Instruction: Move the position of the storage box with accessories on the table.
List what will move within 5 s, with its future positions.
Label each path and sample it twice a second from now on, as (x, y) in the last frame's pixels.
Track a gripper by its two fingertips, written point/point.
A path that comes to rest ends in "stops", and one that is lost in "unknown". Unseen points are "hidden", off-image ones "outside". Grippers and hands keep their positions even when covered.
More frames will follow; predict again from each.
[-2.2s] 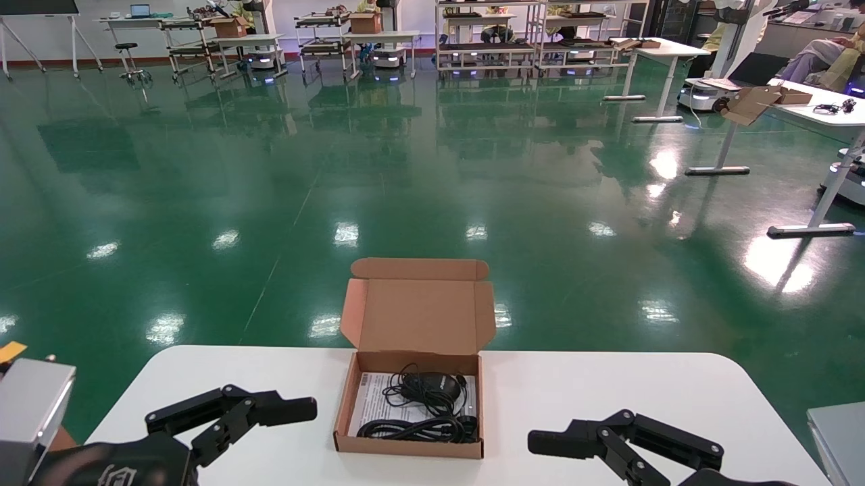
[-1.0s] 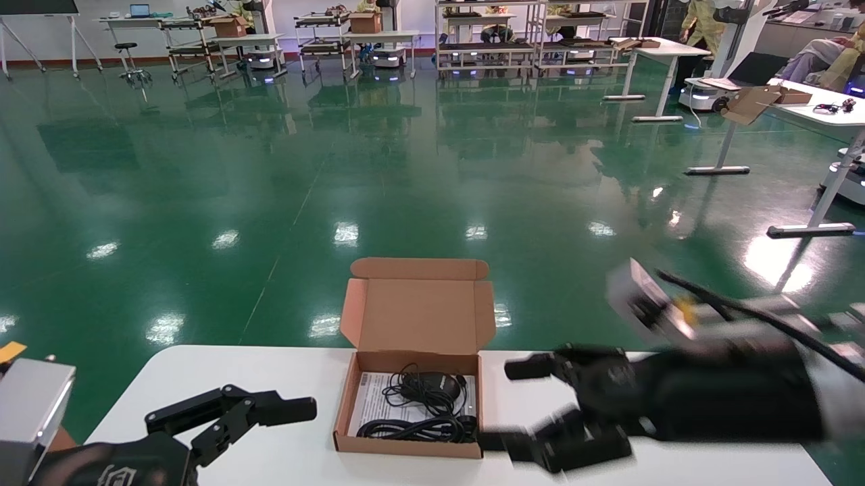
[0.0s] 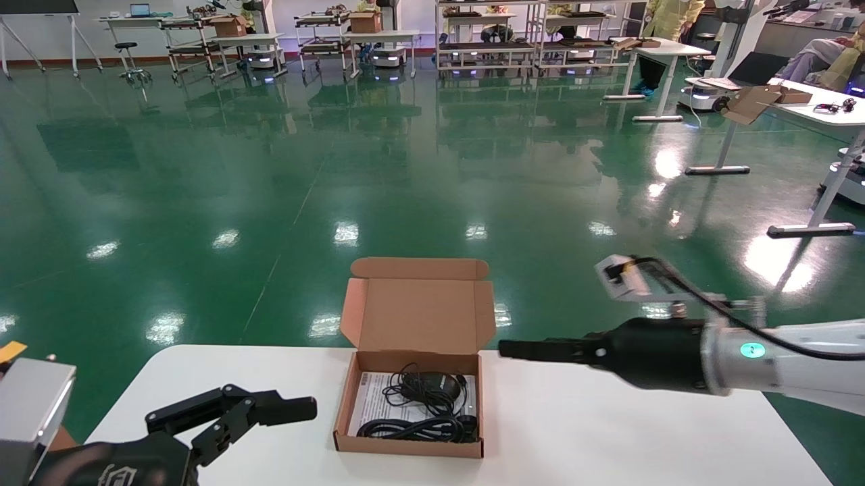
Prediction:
open cardboard box with accessories: (415, 360) (415, 360) (415, 360) (415, 360) (415, 360) (415, 360) (416, 360) (416, 359) (420, 353) (429, 337) (437, 322)
robot's right gripper: (498, 362)/(533, 357) (477, 366)/(516, 367) (473, 389)/(513, 390) (472, 409)/(513, 411) (466, 417)/(507, 419) (458, 414)/(499, 415) (460, 414)/(500, 415) (465, 418)/(497, 419) (477, 412)/(493, 413) (492, 407)/(496, 407) (512, 376)/(514, 376)

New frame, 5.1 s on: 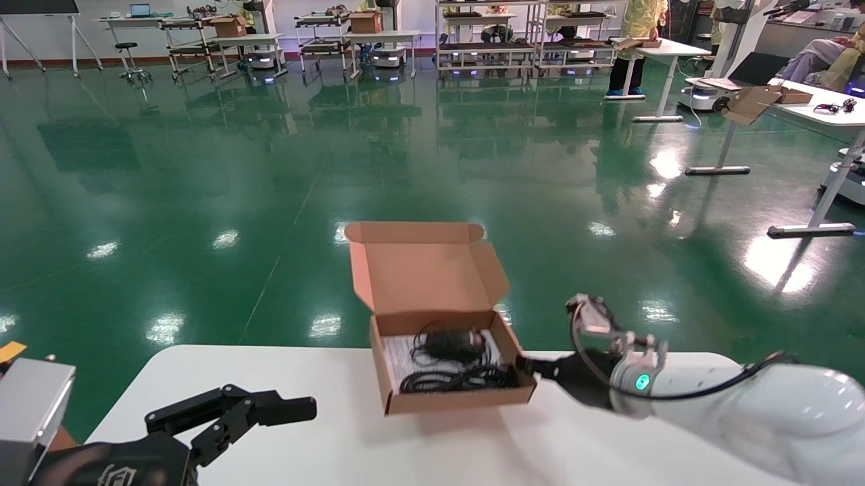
open cardboard box with accessories: (439, 319) (496, 266) (608, 238) (680, 275) (710, 309) (714, 340) (717, 370) (713, 376) stops
robot's right gripper: (518, 366)/(520, 367) (577, 318)/(580, 318) (684, 292)/(687, 292) (782, 309)/(785, 309) (805, 378)/(808, 378) (809, 419)/(813, 420) (819, 437)/(822, 438) (811, 437)/(816, 438) (805, 428)/(820, 431) (782, 397)/(818, 407) (751, 364)/(796, 384)

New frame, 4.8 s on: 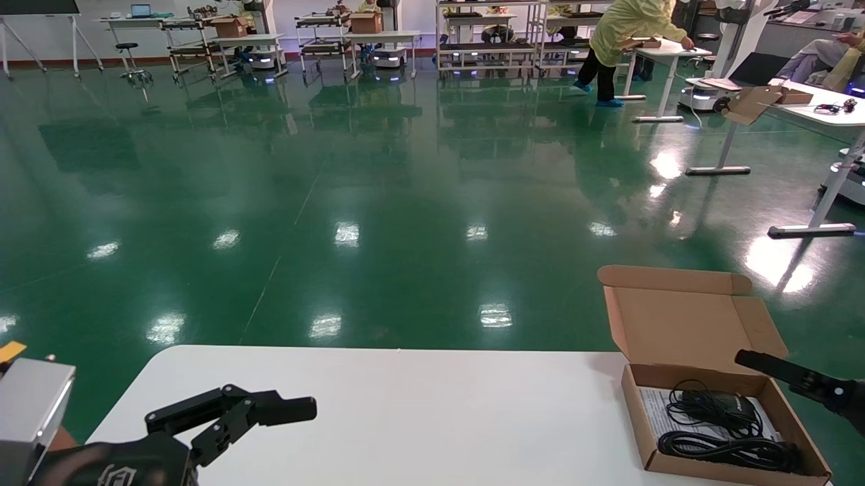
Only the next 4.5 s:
robot's right gripper: (757, 371)/(800, 387) (741, 363)/(789, 382) (669, 351)/(708, 358) (608, 355)/(637, 343) (565, 410)/(585, 362) outside/(547, 458) outside outside outside/(544, 483) outside/(544, 482)

